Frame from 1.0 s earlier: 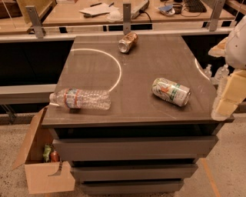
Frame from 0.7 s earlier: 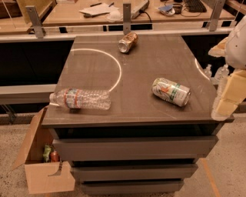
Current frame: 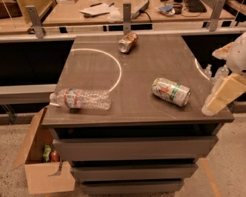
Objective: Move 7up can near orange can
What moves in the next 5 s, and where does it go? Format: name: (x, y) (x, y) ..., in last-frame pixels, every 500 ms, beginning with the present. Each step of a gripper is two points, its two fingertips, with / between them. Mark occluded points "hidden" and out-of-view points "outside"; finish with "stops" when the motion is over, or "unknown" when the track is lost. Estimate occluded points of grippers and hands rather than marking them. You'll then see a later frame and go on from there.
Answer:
white and green 7up can: (171, 92) (171, 92) (171, 92) (171, 92) (171, 92) (170, 91) (166, 89) (169, 76) (169, 60) (163, 47) (153, 43)
robot gripper with yellow fingers: (206, 112)/(213, 54) (197, 110)/(209, 59) (189, 109)/(204, 65) (182, 109)/(198, 71) (175, 112)/(189, 77) (171, 111)/(182, 82) (170, 103)/(176, 84) (172, 90)/(178, 72) (171, 72)/(178, 57) (165, 59)/(171, 44) (155, 54)/(161, 40)

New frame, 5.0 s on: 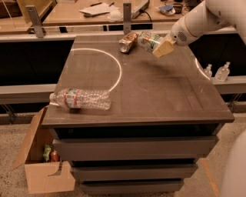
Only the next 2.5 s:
white and green 7up can: (153, 43) (148, 48) (144, 50) (141, 52) (139, 53) (138, 53)
robot gripper with yellow fingers: (155, 54)/(161, 40) (150, 58)/(156, 44) (146, 60)/(152, 47) (143, 60)/(149, 48) (144, 63)/(153, 46) (146, 66)/(159, 43)

